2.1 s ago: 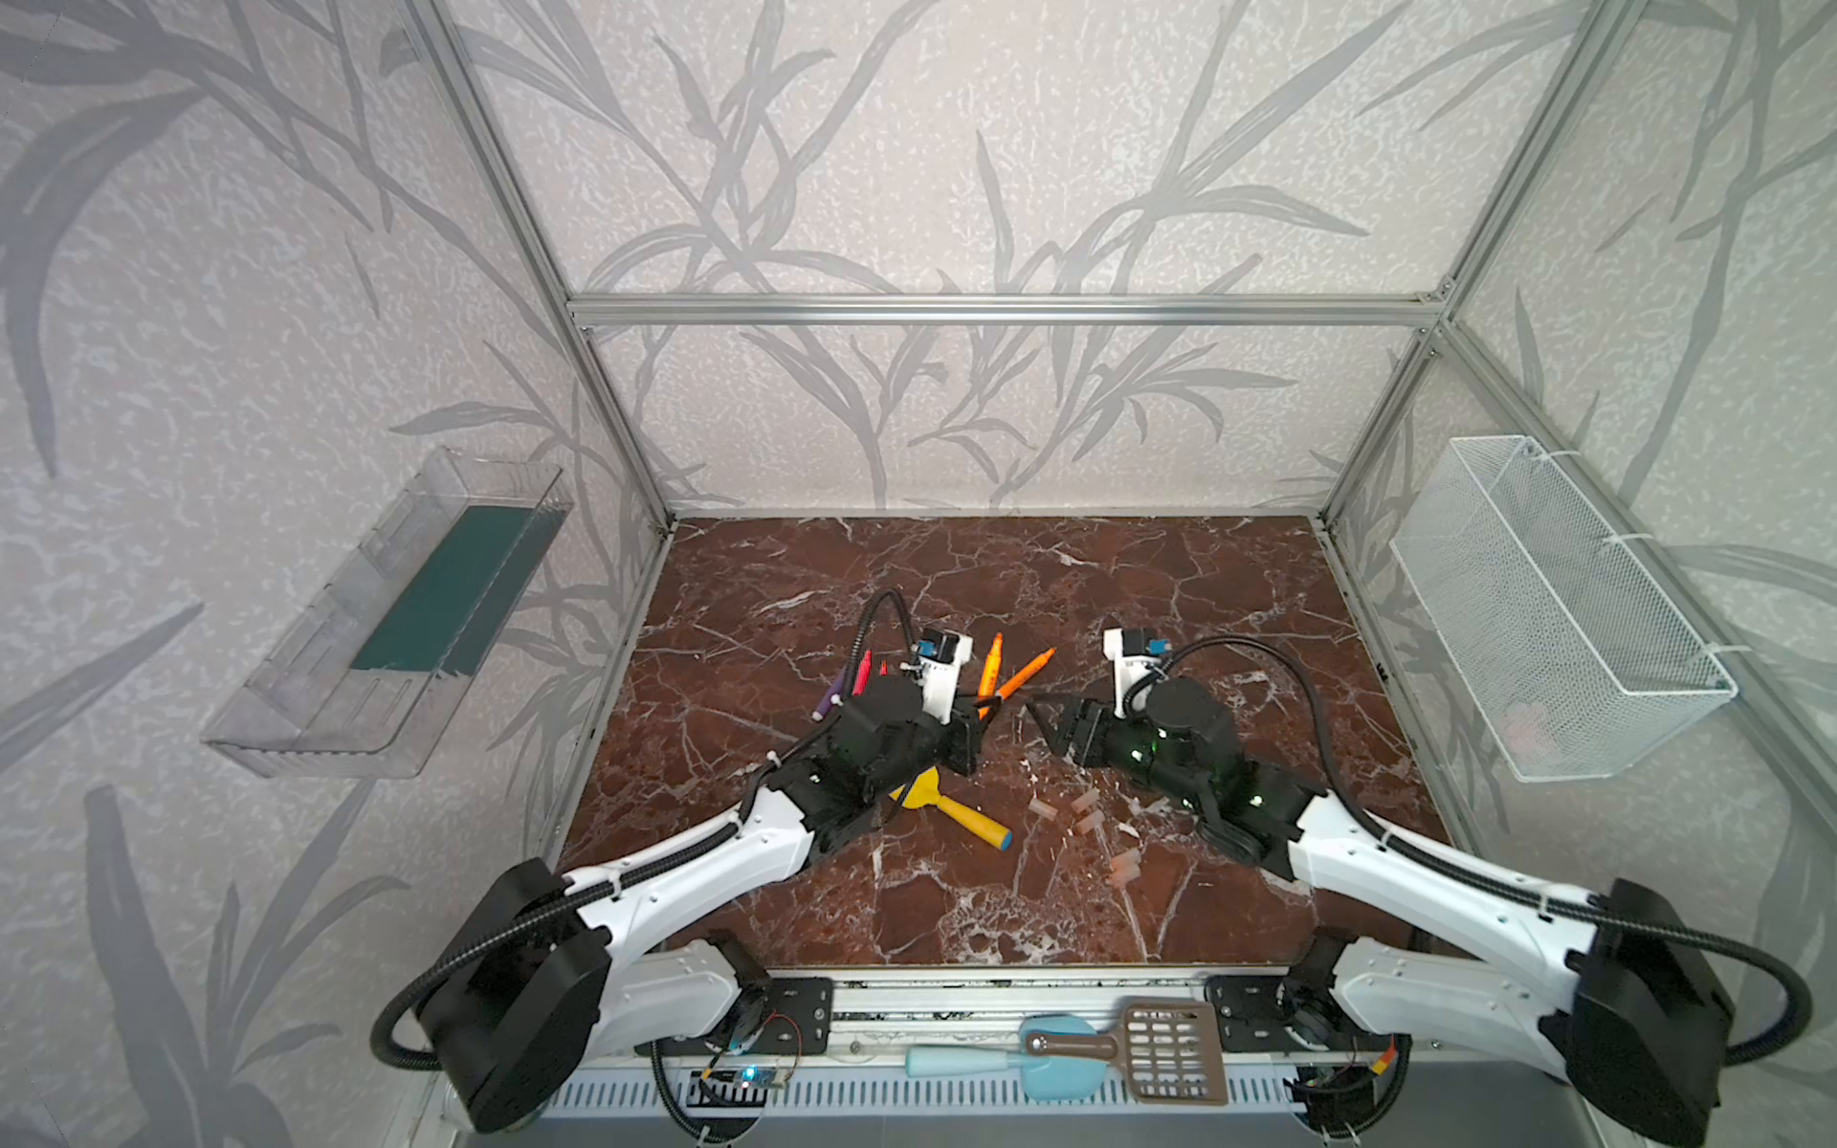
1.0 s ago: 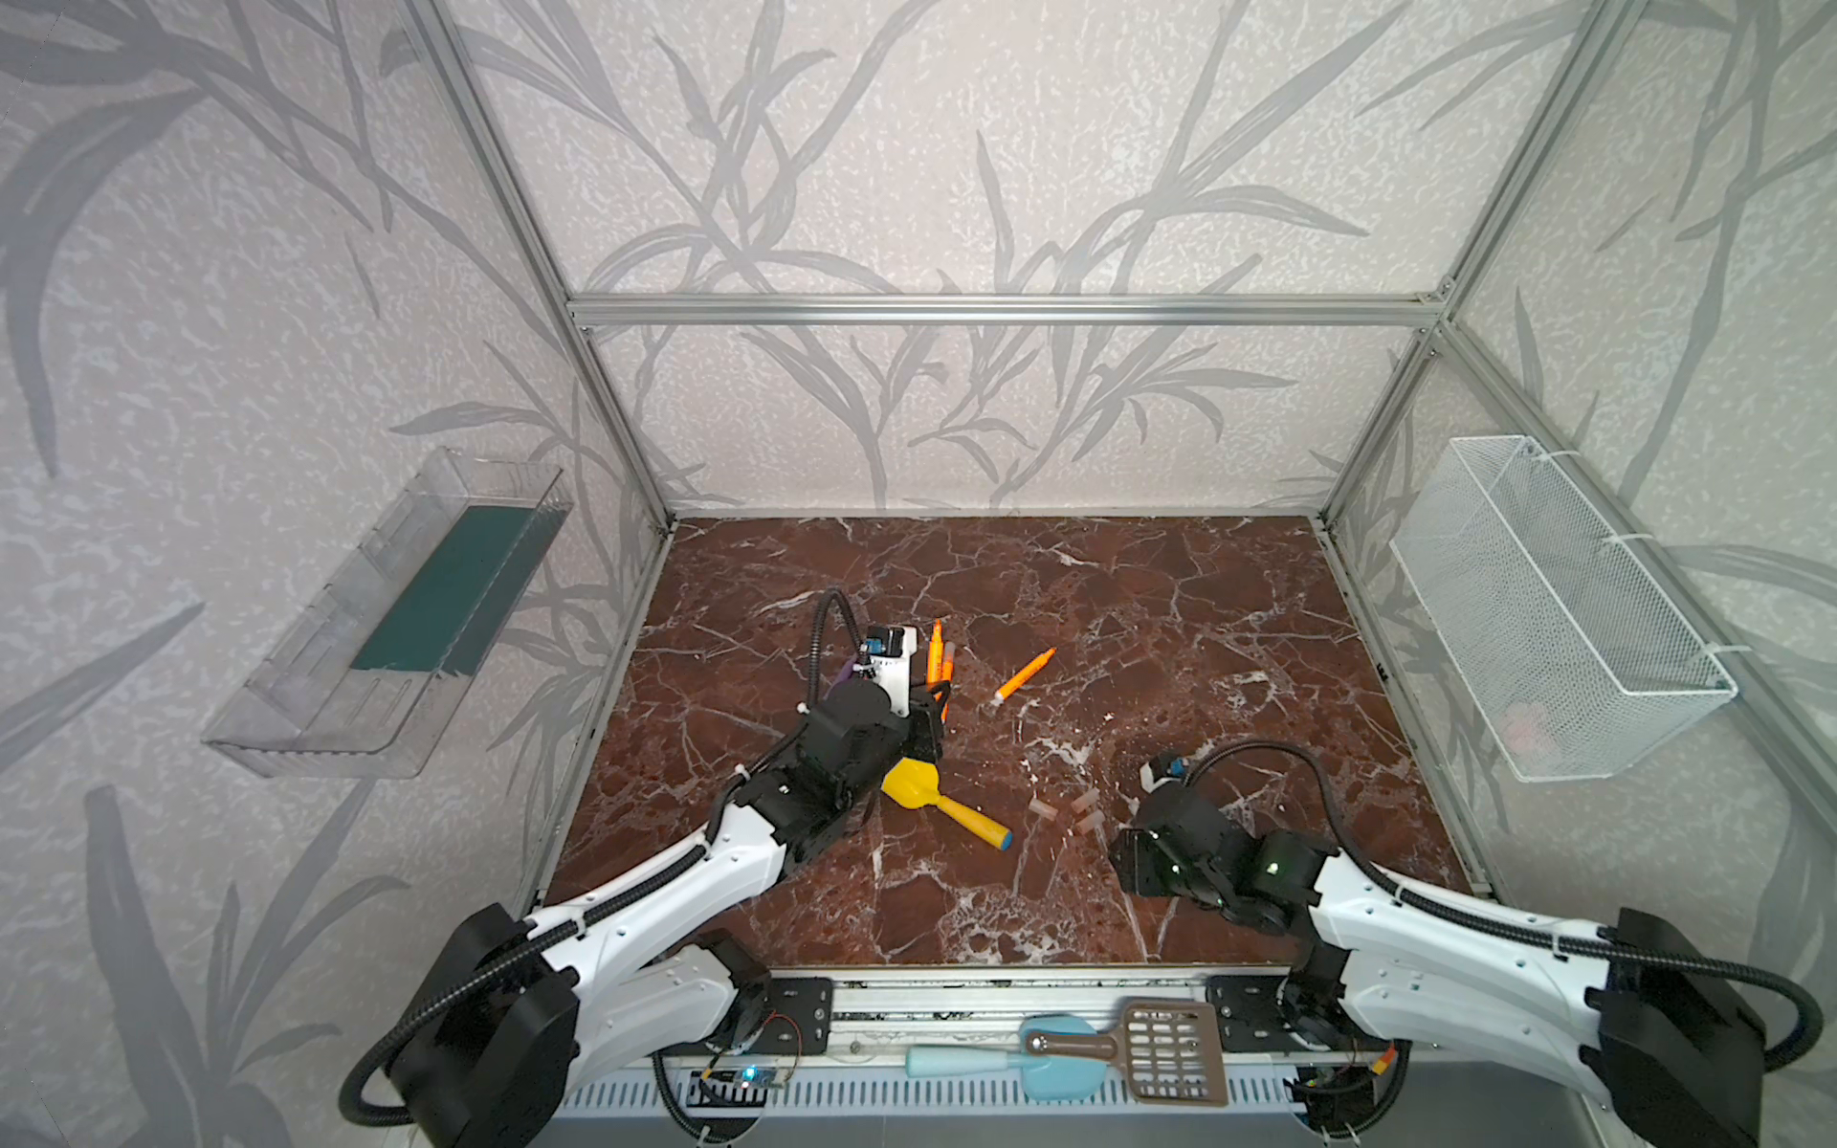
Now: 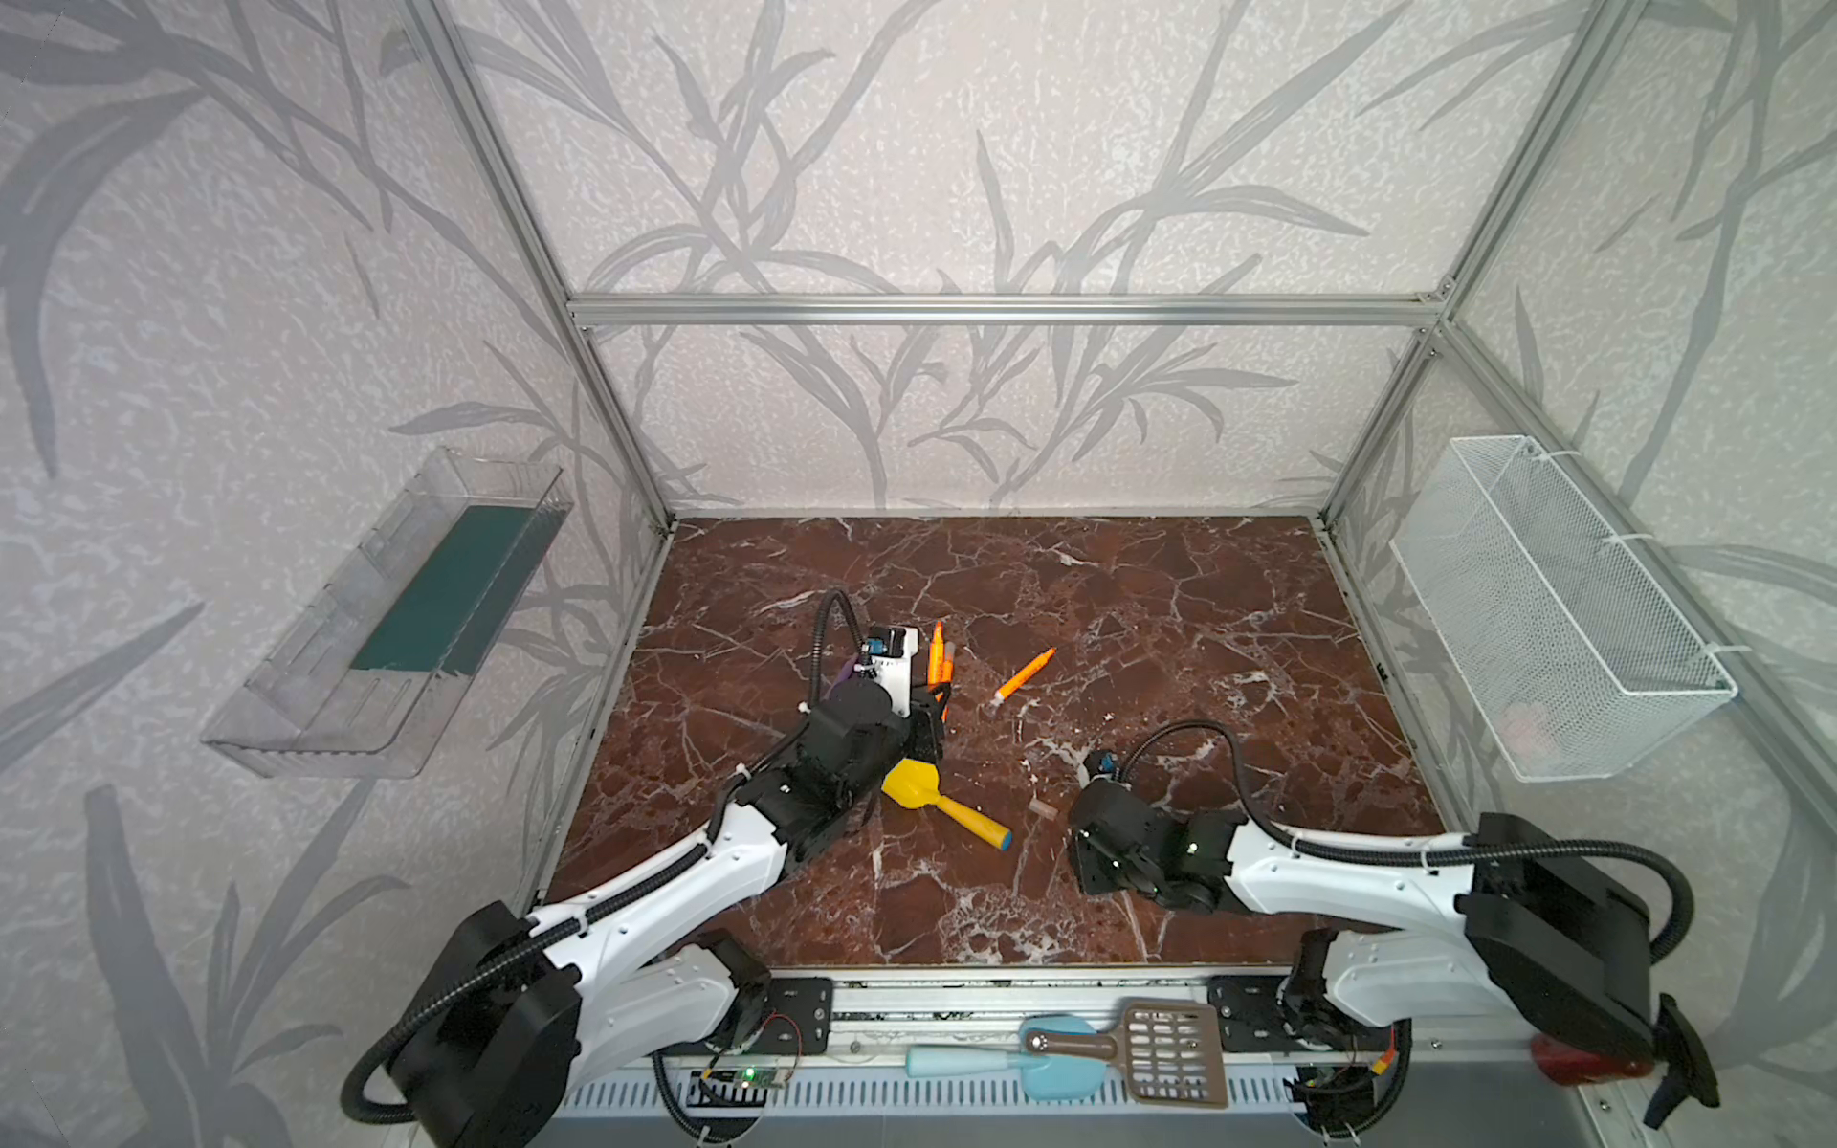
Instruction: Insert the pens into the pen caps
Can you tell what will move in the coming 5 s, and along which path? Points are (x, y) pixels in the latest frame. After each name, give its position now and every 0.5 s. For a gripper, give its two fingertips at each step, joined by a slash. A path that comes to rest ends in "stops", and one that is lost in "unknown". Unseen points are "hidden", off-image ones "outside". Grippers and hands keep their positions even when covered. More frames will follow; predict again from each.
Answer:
orange pen: (936, 663) (939, 663) (939, 663) (939, 663) (941, 666) (959, 677) (997, 696) (1005, 698) (1002, 693) (1002, 700) (1002, 708)
translucent pink pen cap: (1051, 838) hidden hidden hidden hidden (1088, 706) (1050, 646) (1024, 637) (1014, 639) (1013, 653) (1014, 661)
robot's left gripper: (940, 686)/(947, 687) (941, 687)/(949, 689) (941, 687)/(949, 689) (941, 688)/(949, 689) (943, 689)/(950, 691) (966, 698)/(973, 700) (1010, 721)/(1016, 724) (1013, 715)/(1019, 719) (1010, 710)/(1016, 713) (1008, 721)/(1014, 724) (1011, 728)/(1016, 731)
robot's right gripper: (1066, 856)/(1095, 851) (1042, 863)/(1068, 854) (1048, 878)/(1076, 865) (1054, 876)/(1067, 870) (1058, 841)/(1069, 837) (1081, 695)/(1092, 696) (1056, 627)/(1066, 628) (1013, 621)/(1022, 622) (1009, 621)/(1017, 622) (1009, 647)/(1017, 648) (1010, 659)/(1020, 660)

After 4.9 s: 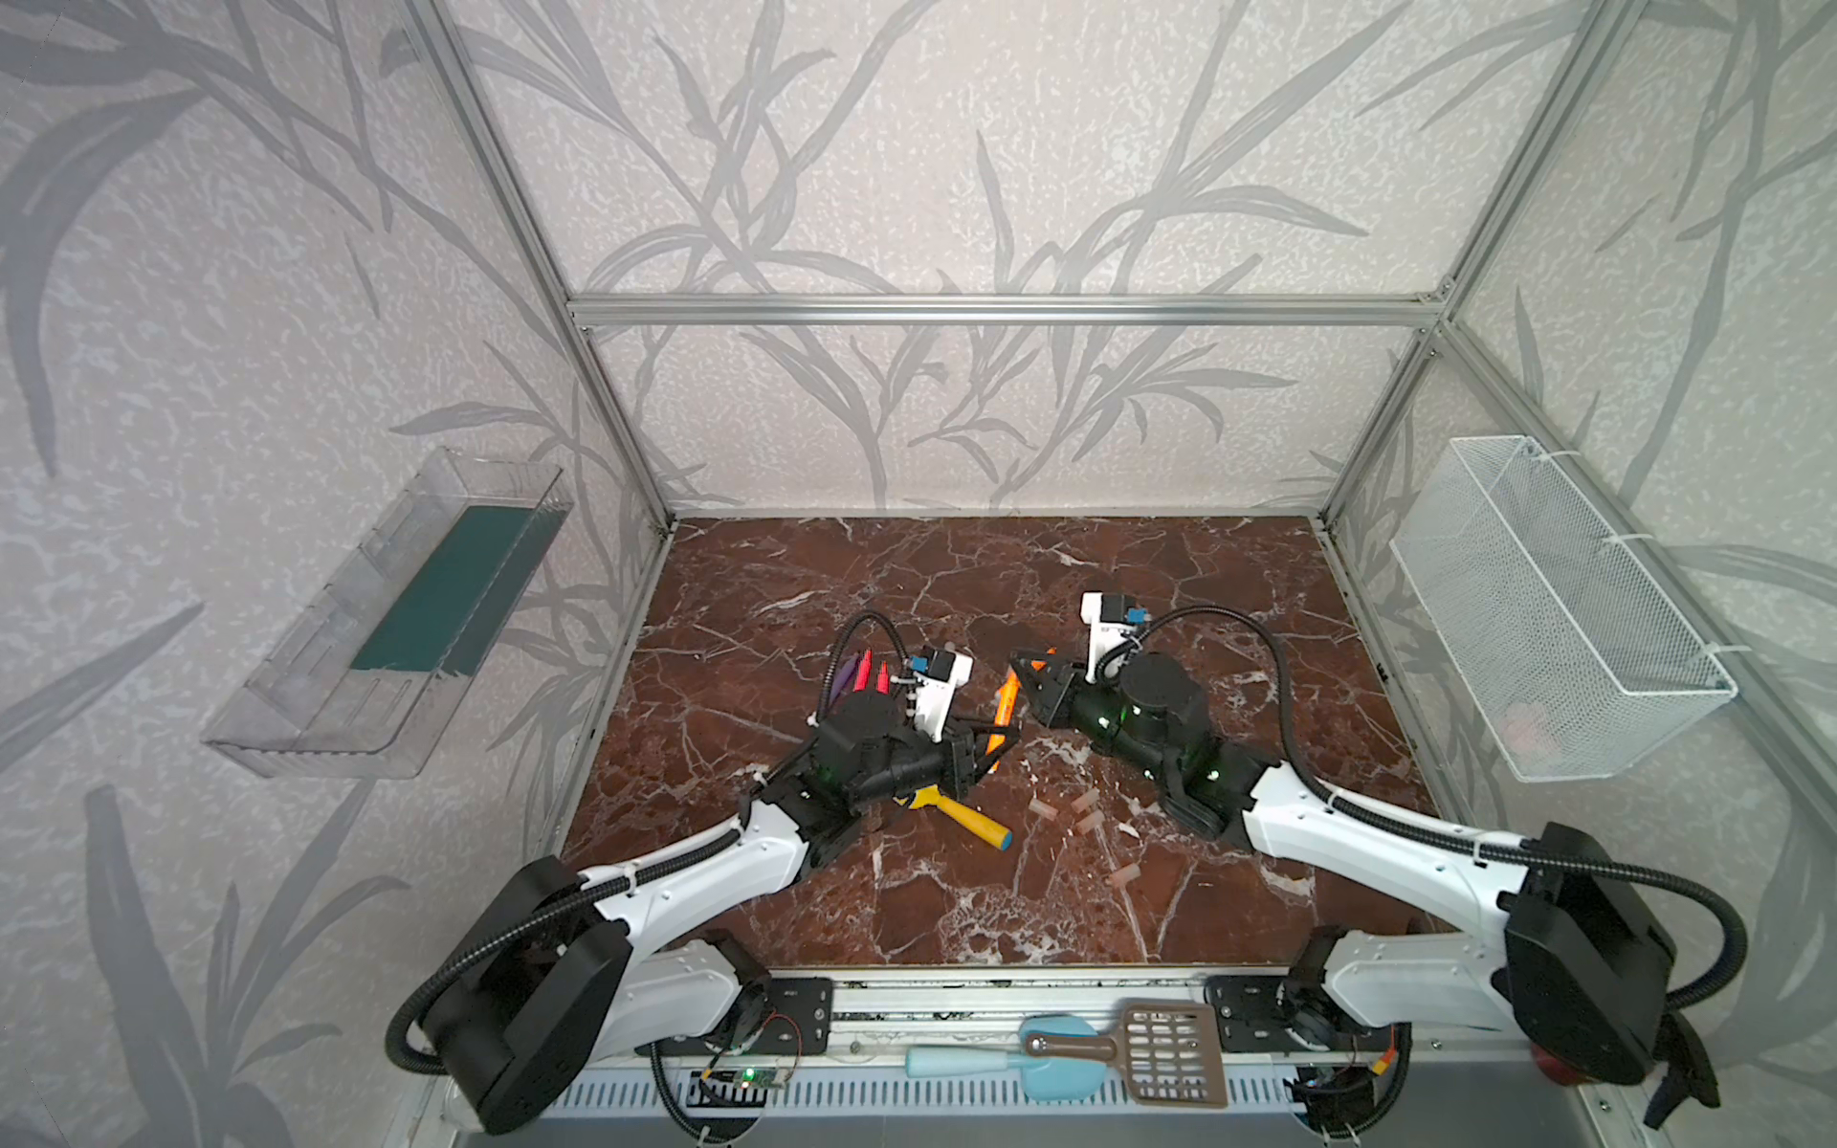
orange pen: (1002, 709) (1005, 703) (1002, 695) (1002, 695) (1004, 700) (1003, 726) (999, 771) (984, 758) (941, 660) (934, 676) (927, 689)
translucent pink pen cap: (1013, 663) (1016, 654) (1010, 646) (1010, 646) (1014, 651) (1014, 676) (1013, 720) (999, 703) (941, 620) hidden hidden
robot's left gripper: (1010, 727)/(1015, 730) (1012, 718)/(1017, 721) (1011, 713)/(1016, 716) (1011, 713)/(1016, 716) (1012, 710)/(1017, 713) (1011, 720)/(1015, 723) (1008, 788)/(1012, 792) (992, 759)/(996, 763) (949, 677)/(956, 678) (924, 689)/(931, 689) (910, 697)/(918, 697)
robot's right gripper: (1009, 657)/(1017, 658) (1007, 681)/(1028, 683) (1023, 679)/(1051, 679) (976, 620)/(1008, 622) (986, 620)/(994, 621) (987, 639)/(993, 638) (986, 713)/(992, 710) (990, 719)/(1006, 715) (1121, 669)/(1177, 671) (1228, 708)/(1298, 735) (1226, 705)/(1294, 731)

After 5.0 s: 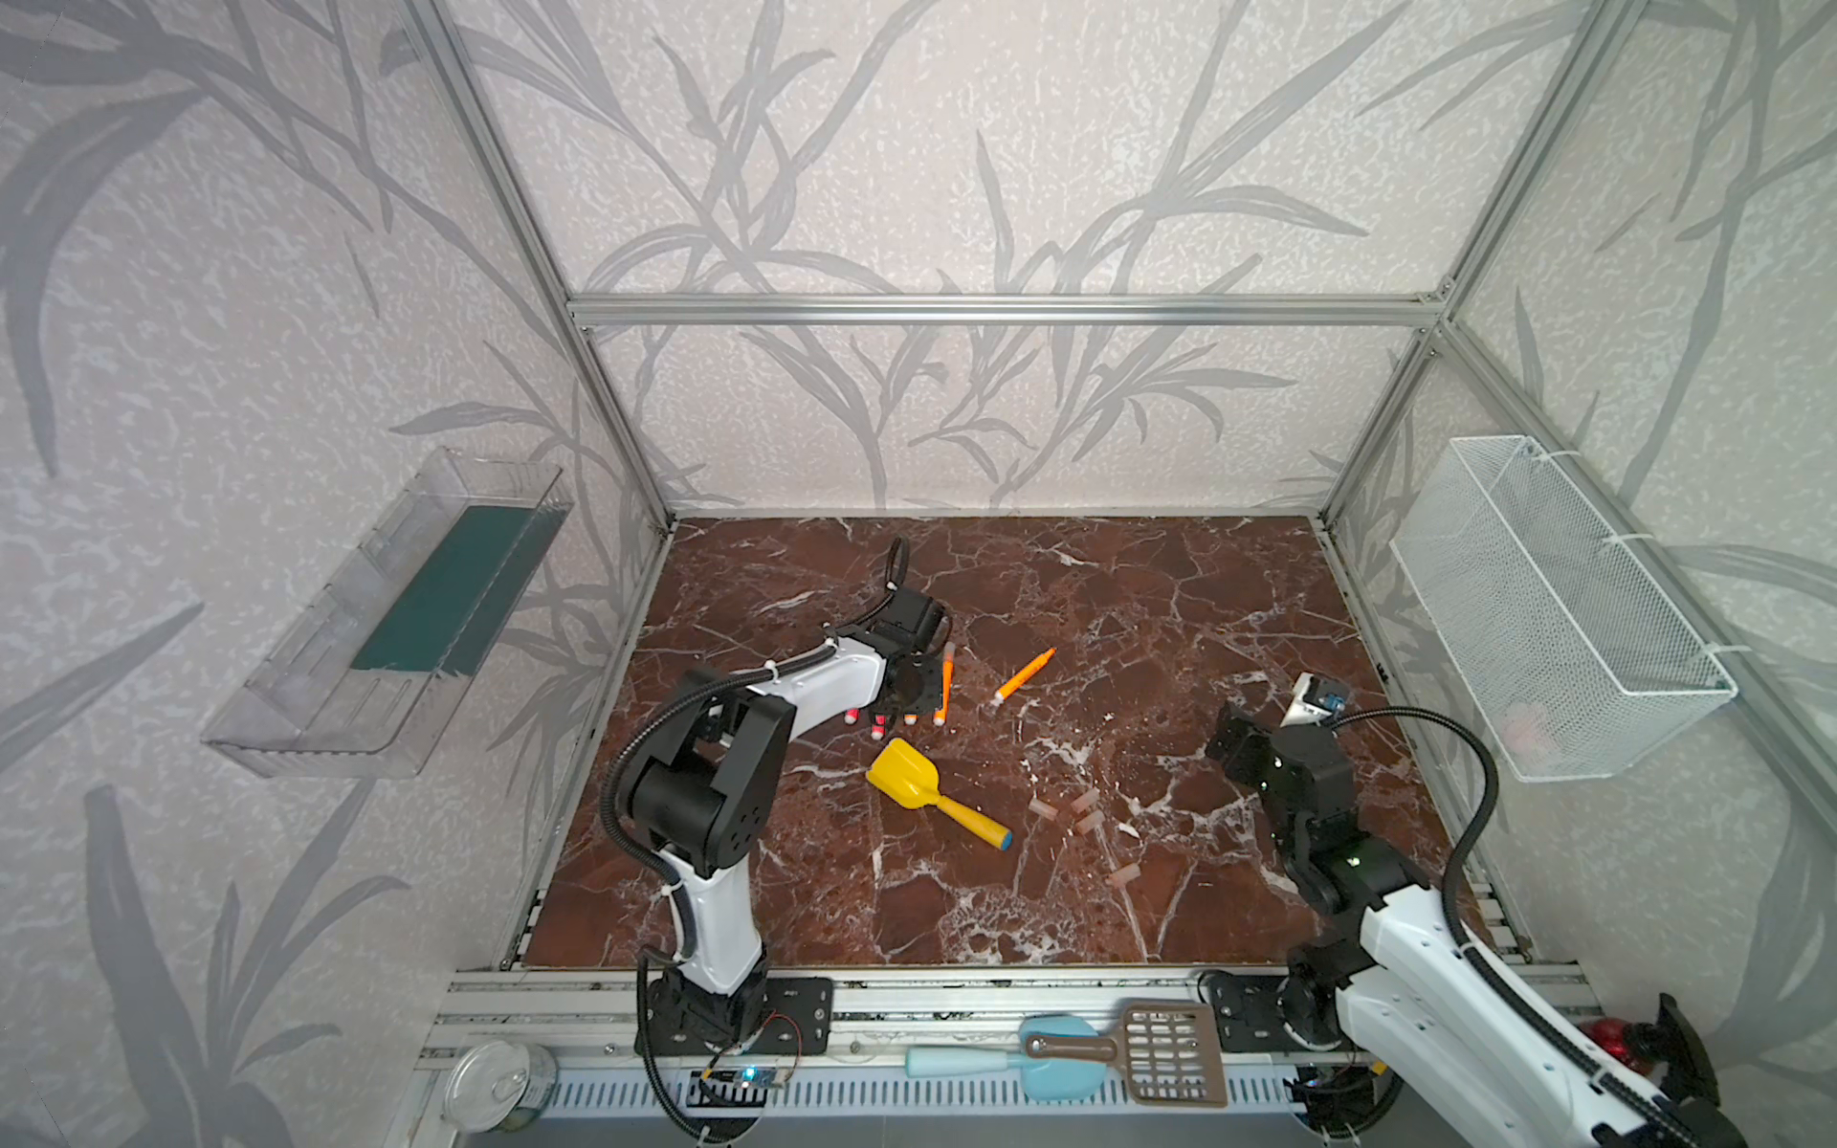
robot's left gripper: (910, 697)/(918, 697) (919, 699)/(929, 699) (912, 704)/(933, 704) (930, 674)/(954, 675) (1016, 651)/(1038, 659) (1007, 675)/(1029, 684) (1011, 682)/(1029, 692) (1018, 689)/(1024, 692) (1000, 680)/(1007, 683) (989, 685)/(996, 688) (1022, 701)/(1028, 706)
robot's right gripper: (1226, 705)/(1294, 731) (1225, 704)/(1292, 730) (1225, 705)/(1292, 731) (1224, 706)/(1291, 732) (1225, 708)/(1292, 733) (1224, 707)/(1290, 733) (1223, 707)/(1290, 732) (1224, 707)/(1290, 731) (1154, 627)/(1208, 638) (1056, 655)/(1106, 650) (1024, 663)/(1063, 658)

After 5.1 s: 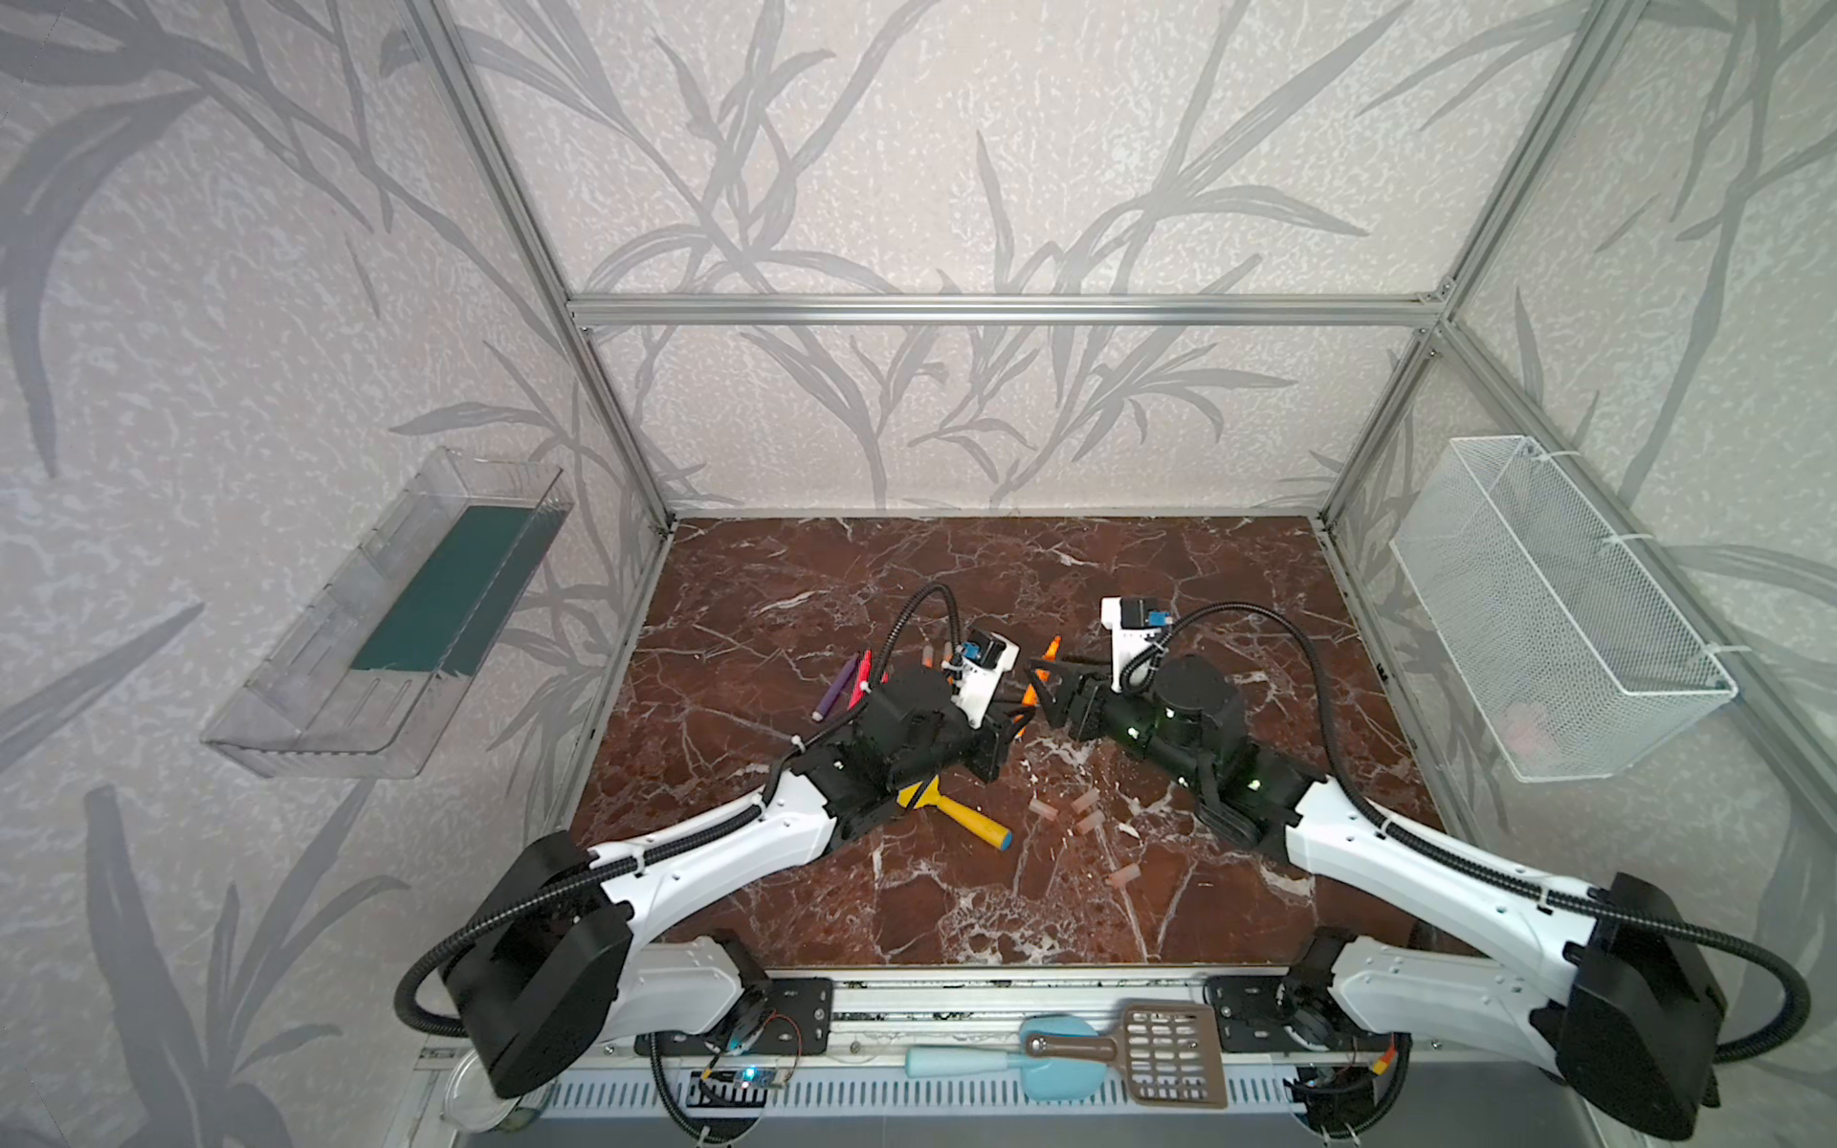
orange pen: (1030, 686) (1034, 693) (1036, 697) (1032, 697) (1008, 683) (970, 658) (946, 643) stops
robot's left gripper: (1027, 708)/(1033, 712) (1037, 717)/(1042, 722) (1033, 711)/(1047, 724) (1035, 712)/(1046, 722) (1028, 704)/(1035, 709) (955, 669)/(963, 670) stops
robot's right gripper: (1026, 663)/(1061, 658) (1027, 663)/(1050, 661) (1031, 664)/(1040, 664) (1026, 660)/(1035, 660) (1023, 661)/(1047, 661) (1066, 732)/(1109, 731) (1098, 814)/(1146, 814) (1093, 833)/(1136, 831) (1107, 875)/(1149, 873) (1087, 875)/(1128, 873) (1072, 877)/(1110, 872)

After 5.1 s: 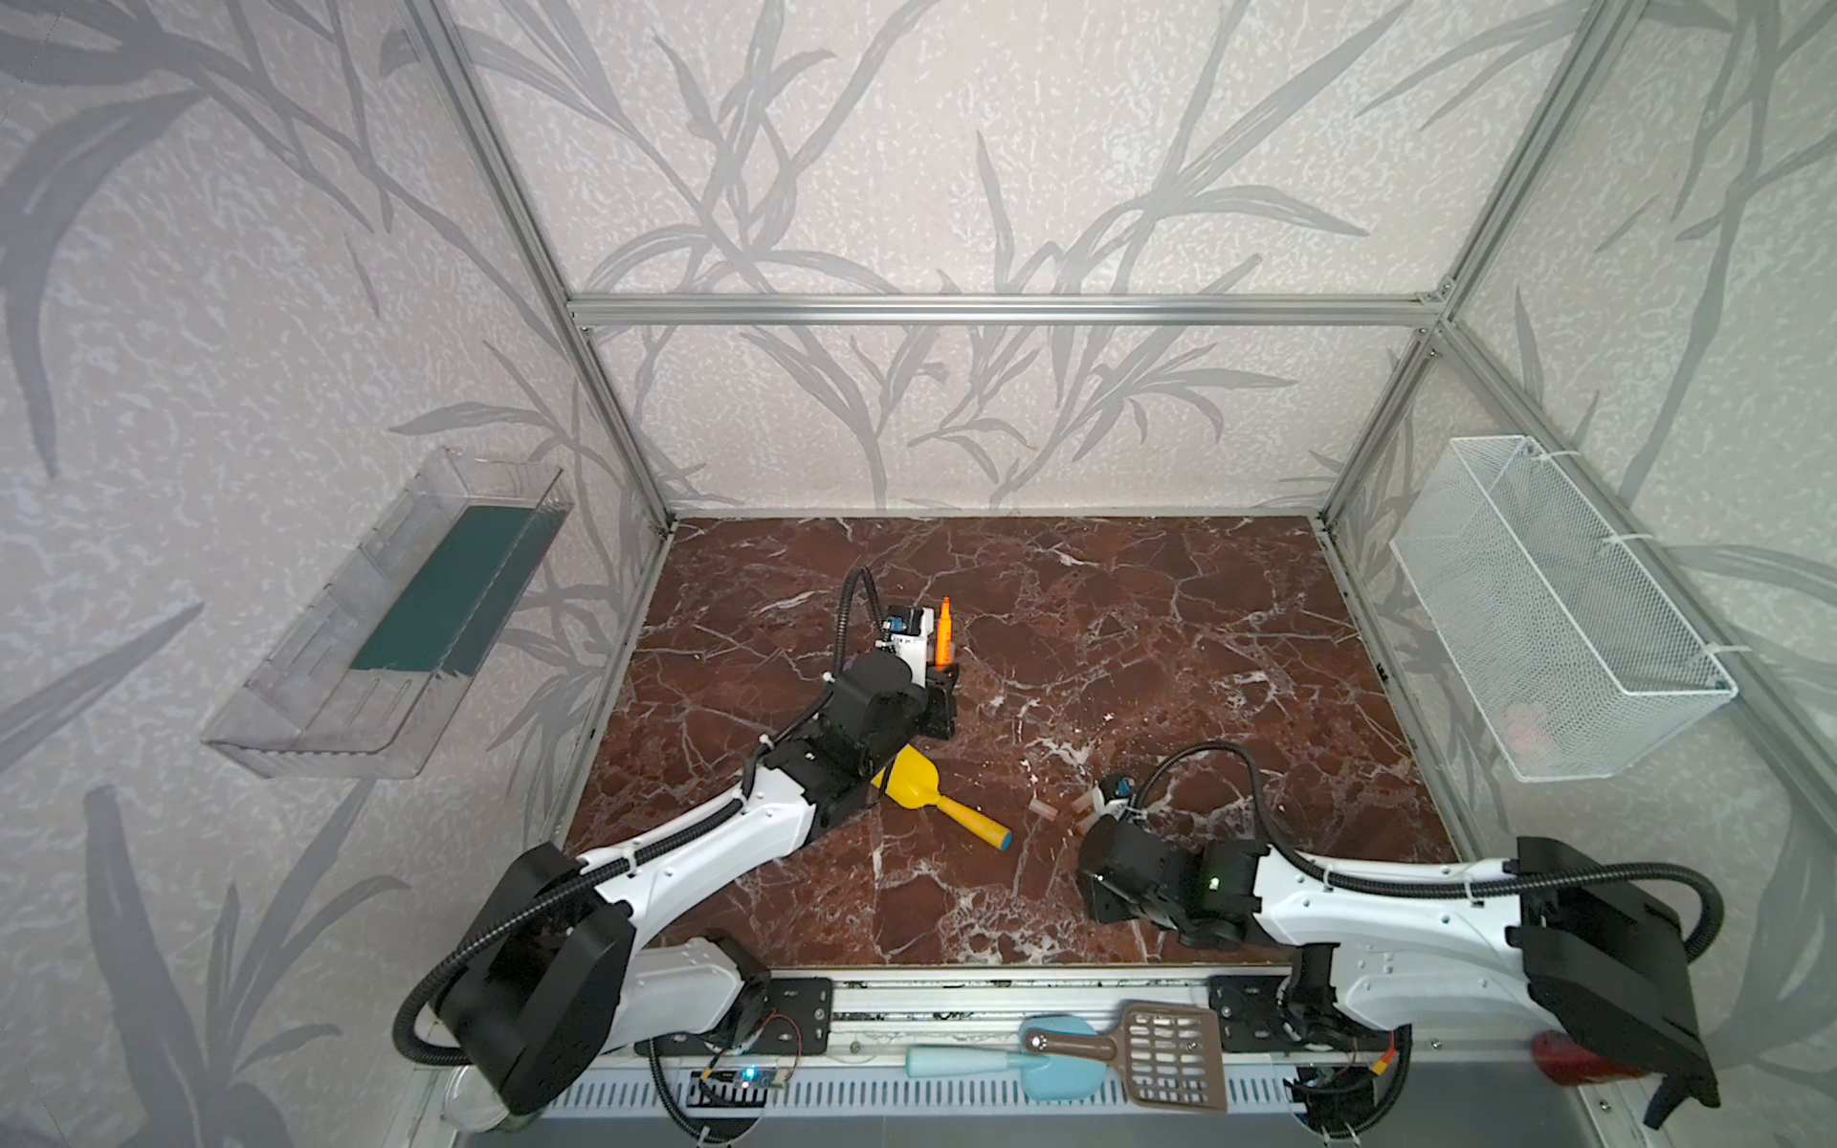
orange pen: (941, 643) (941, 643) (943, 647) (950, 666) (985, 680) stops
translucent pink pen cap: hidden hidden hidden (1119, 749) (1057, 675) (1018, 634) (1000, 616) (1000, 619) (1003, 635) (1006, 649) (996, 637)
robot's left gripper: (947, 667)/(955, 668) (947, 667)/(955, 668) (949, 669)/(957, 671) (963, 693)/(970, 695) (998, 707)/(1004, 710) (1004, 708)/(1010, 711) (1003, 704)/(1009, 708) (1002, 705)/(1008, 708) (1000, 716)/(1006, 720) (1002, 727)/(1008, 731) (999, 712)/(1005, 716)
robot's right gripper: (1077, 877)/(1112, 873) (1086, 875)/(1102, 871) (1099, 863)/(1111, 860) (1114, 736)/(1124, 735) (1042, 672)/(1052, 671) (1011, 618)/(1020, 618) (1001, 598)/(1010, 598) (993, 603)/(1002, 602) (1002, 636)/(1010, 635) (1002, 650)/(1010, 648) (1016, 685)/(1036, 682)

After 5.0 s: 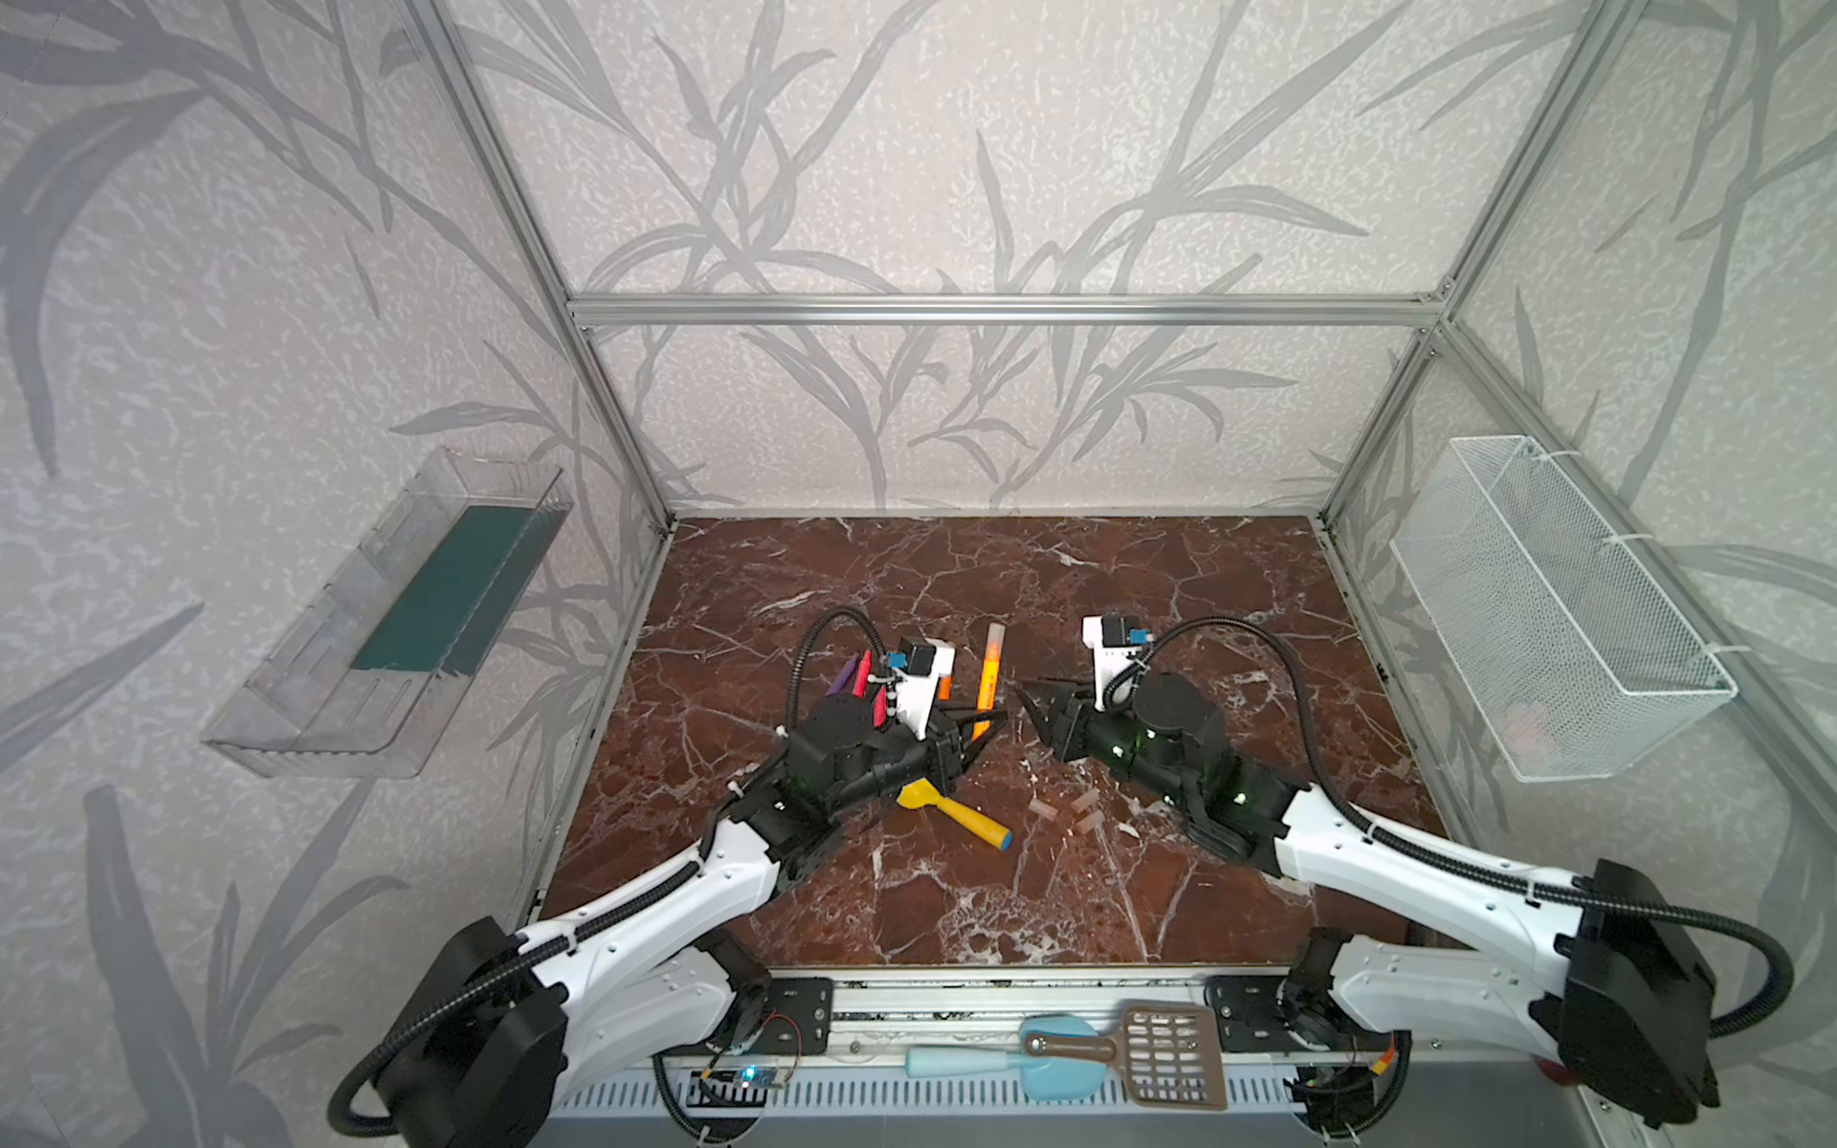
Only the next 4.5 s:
orange pen: (987, 692) (984, 692) (984, 692) (982, 735) (973, 789) (973, 806) (979, 795) (914, 672) stops
translucent pink pen cap: (996, 637) (993, 637) (993, 640) (993, 683) (996, 738) (999, 758) (1010, 752) (916, 621) stops
robot's left gripper: (999, 712)/(1005, 716) (999, 711)/(1005, 715) (999, 711)/(1005, 715) (998, 740)/(1003, 744) (981, 797)/(986, 802) (981, 816)/(986, 821) (983, 801)/(987, 806) (923, 675)/(930, 676) (907, 680)/(915, 680) (908, 678)/(917, 678)
robot's right gripper: (1016, 685)/(1036, 682) (998, 639)/(1030, 632) (962, 620)/(971, 618) (973, 662)/(980, 660) (965, 726)/(973, 725) (970, 743)/(979, 741) (982, 732)/(990, 732) (1048, 713)/(1102, 703) (1221, 664)/(1288, 689) (1204, 671)/(1271, 695)

